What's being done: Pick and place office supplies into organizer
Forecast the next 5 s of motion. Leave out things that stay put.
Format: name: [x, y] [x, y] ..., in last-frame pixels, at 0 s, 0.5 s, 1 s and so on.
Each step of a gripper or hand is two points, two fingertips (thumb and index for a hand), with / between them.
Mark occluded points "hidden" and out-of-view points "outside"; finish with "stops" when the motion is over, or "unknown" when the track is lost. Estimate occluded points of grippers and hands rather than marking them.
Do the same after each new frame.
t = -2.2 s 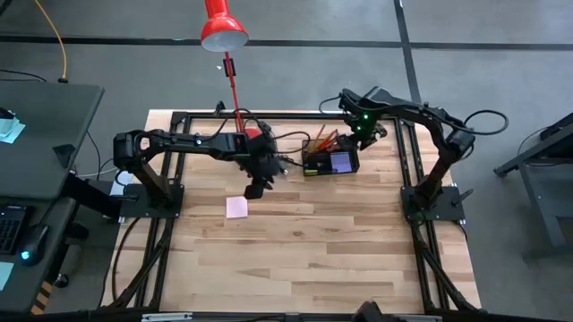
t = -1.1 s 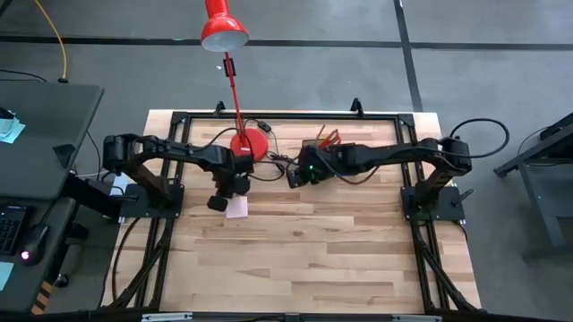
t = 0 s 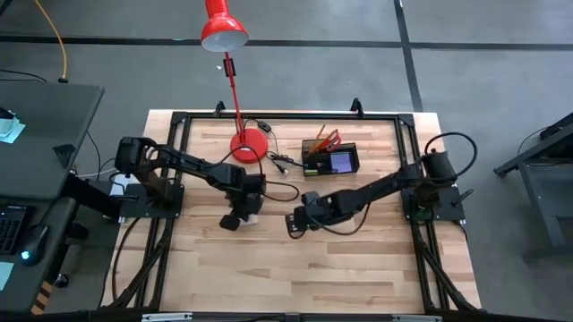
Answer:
pink sticky note pad: [247, 214] [257, 216] [256, 215] [260, 218] [261, 219] [261, 219] [260, 219] [257, 219] [255, 220] [255, 220] [261, 217]
robot's left gripper: [246, 220]/[246, 220] [255, 222]/[255, 223] [243, 207]/[243, 207] [246, 211]/[246, 211] [246, 213]/[246, 213] [247, 214]/[247, 214] [248, 215]/[248, 215] [247, 216]/[247, 216] [246, 220]/[246, 220] [248, 220]/[248, 220] [247, 200]/[245, 205]
robot's right gripper: [296, 225]/[303, 224] [294, 225]/[299, 227] [286, 205]/[291, 206] [283, 209]/[289, 210] [274, 220]/[280, 222] [275, 219]/[282, 221] [270, 220]/[276, 222] [263, 217]/[269, 218] [256, 216]/[262, 217] [260, 218]/[260, 218] [276, 213]/[276, 213]

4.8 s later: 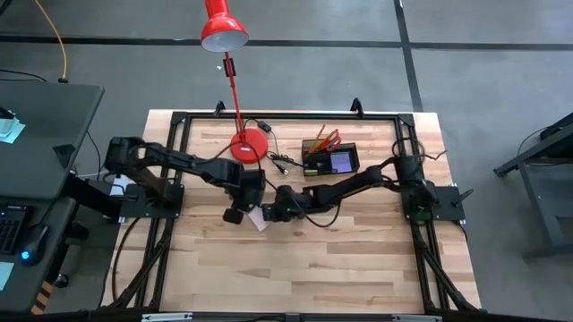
pink sticky note pad: [261, 217] hidden hidden [352, 157] [349, 154] [342, 156] stops
robot's left gripper: [249, 206]/[249, 208] [248, 196]/[245, 203] [266, 200]/[264, 208] [270, 179]/[268, 187] [249, 164]/[246, 170] stops
robot's right gripper: [267, 218]/[268, 218] [297, 196]/[297, 196] [348, 162]/[348, 162] [357, 155]/[357, 155] [353, 152]/[353, 152] [342, 151]/[342, 151] [338, 156]/[338, 156] [339, 160]/[345, 162] [341, 153]/[354, 156] [336, 158]/[349, 159] [286, 144]/[290, 139]

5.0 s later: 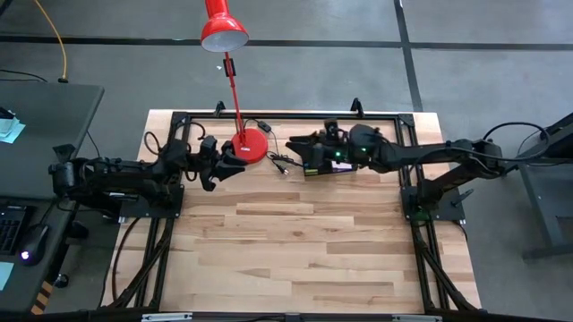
robot's left gripper: [248, 164]/[245, 169] [255, 172]/[254, 172] [245, 165]/[245, 165] [229, 167]/[229, 169] [232, 172]/[232, 175] [232, 181]/[233, 184] [227, 178]/[228, 180] [224, 174]/[225, 177] [227, 188]/[227, 191] [230, 183]/[230, 186] [230, 176]/[231, 179]
robot's right gripper: [286, 144]/[290, 139] [286, 161]/[291, 159] [295, 180]/[298, 168] [344, 190]/[338, 177] [361, 186]/[358, 174] [365, 175]/[365, 165] [375, 171]/[375, 160] [373, 165]/[377, 155] [369, 186]/[367, 175] [366, 194]/[362, 180] [362, 187]/[361, 172]

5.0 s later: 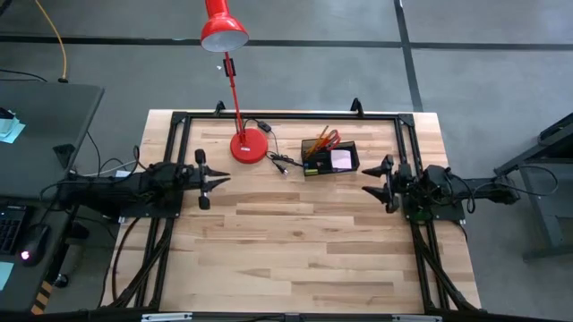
human hand: outside outside outside [235, 271]/[244, 264] outside outside [17, 260]/[33, 255] [18, 270]/[33, 268] [21, 257]/[37, 254] [25, 243]/[41, 240] [27, 235]/[44, 232]

